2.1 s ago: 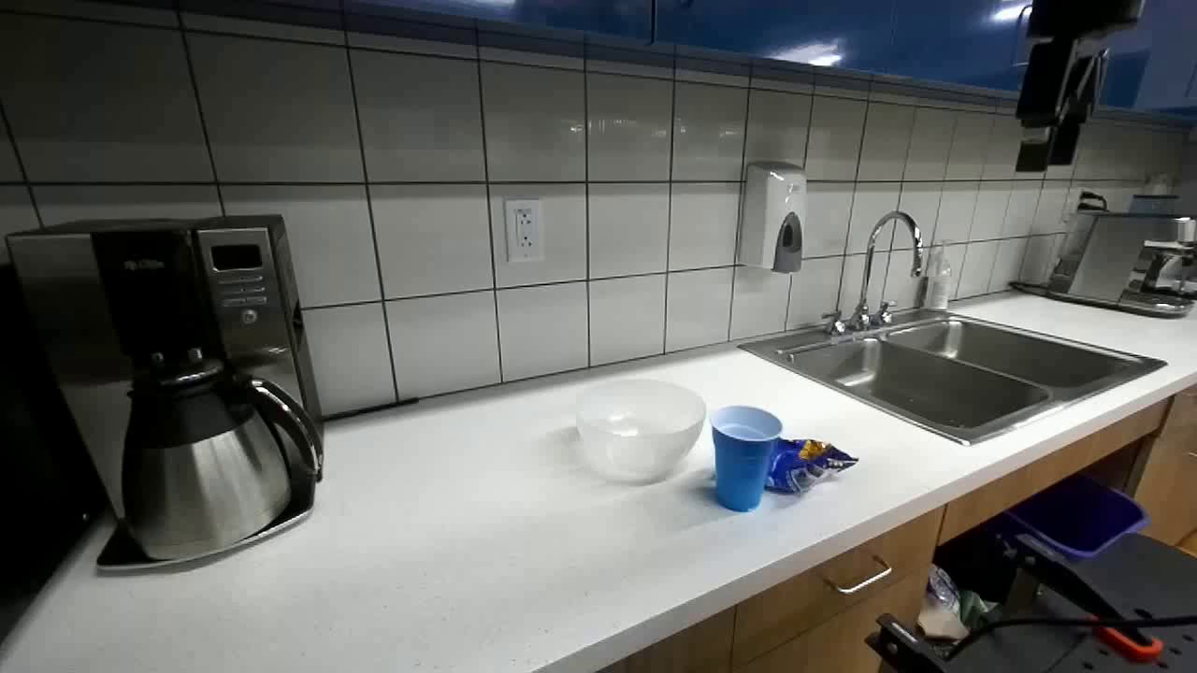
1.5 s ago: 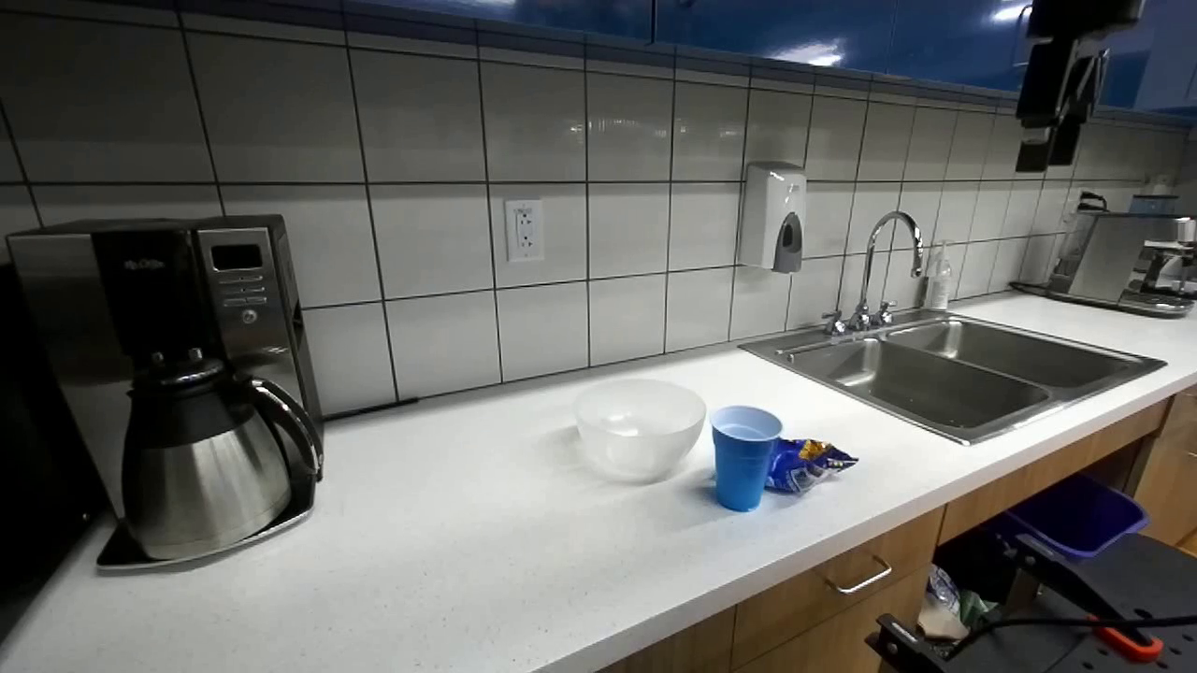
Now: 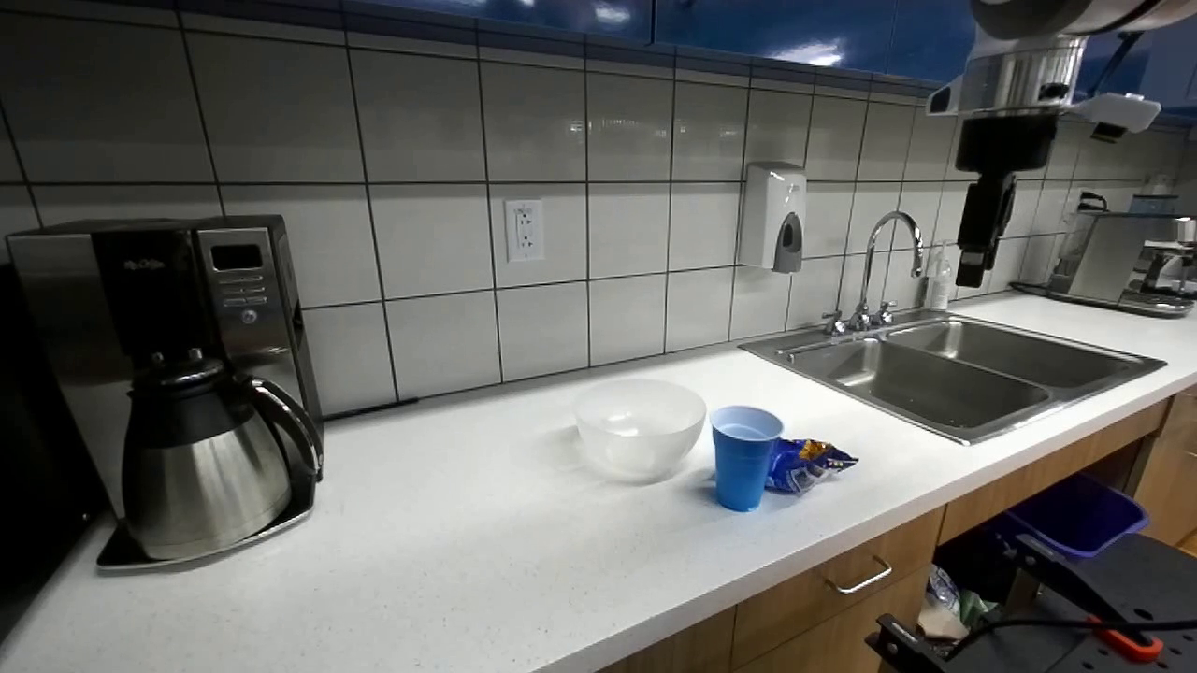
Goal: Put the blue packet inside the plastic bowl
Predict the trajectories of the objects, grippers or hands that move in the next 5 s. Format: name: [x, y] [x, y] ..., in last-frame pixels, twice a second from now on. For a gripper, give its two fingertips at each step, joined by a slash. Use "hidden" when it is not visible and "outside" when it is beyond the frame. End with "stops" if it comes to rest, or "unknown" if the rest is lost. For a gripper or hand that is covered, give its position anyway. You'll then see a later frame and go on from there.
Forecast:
gripper: [978, 269]/[971, 287] [940, 309]/[950, 326] [901, 324]/[914, 342] [873, 334]/[886, 355] [854, 348]/[867, 370] [835, 365]/[853, 388] [818, 382]/[839, 409] [813, 398]/[838, 427] [814, 401]/[839, 430] [810, 408]/[836, 437] [798, 427]/[823, 456]

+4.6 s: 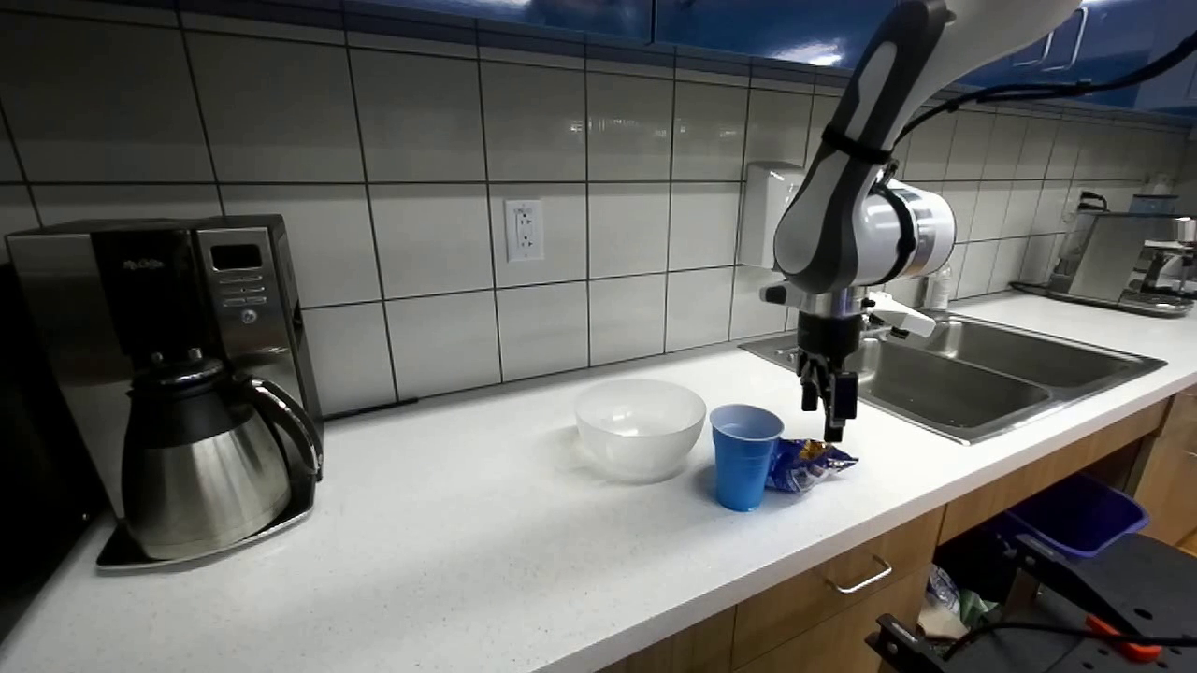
blue snack packet: [800, 464] [800, 464] [800, 464] [800, 464] [801, 463] [804, 459] [795, 417] [787, 375] [752, 355] [708, 364] [677, 382]
gripper: [808, 412]/[834, 441] [796, 428]/[820, 458] [788, 432]/[810, 462] [786, 430]/[804, 456] [791, 443]/[797, 453] [799, 446]/[799, 447] [813, 401]/[814, 401] [803, 358]/[803, 358] [762, 339]/[762, 339] [713, 349]/[713, 349] [685, 371]/[685, 371]

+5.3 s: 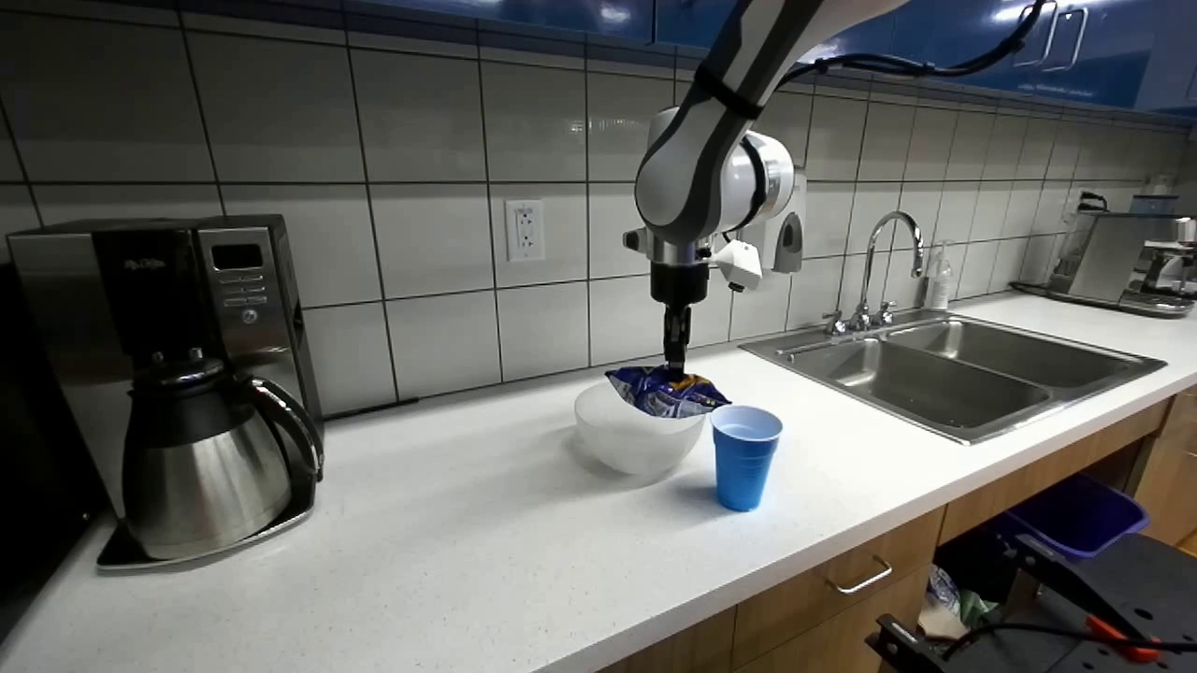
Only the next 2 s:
blue snack packet: [666, 391] [654, 409] [653, 428] stops
gripper: [676, 380]/[676, 380] [660, 397]/[660, 397] [665, 387]/[661, 401] [710, 355]/[704, 380] [769, 350]/[766, 375]

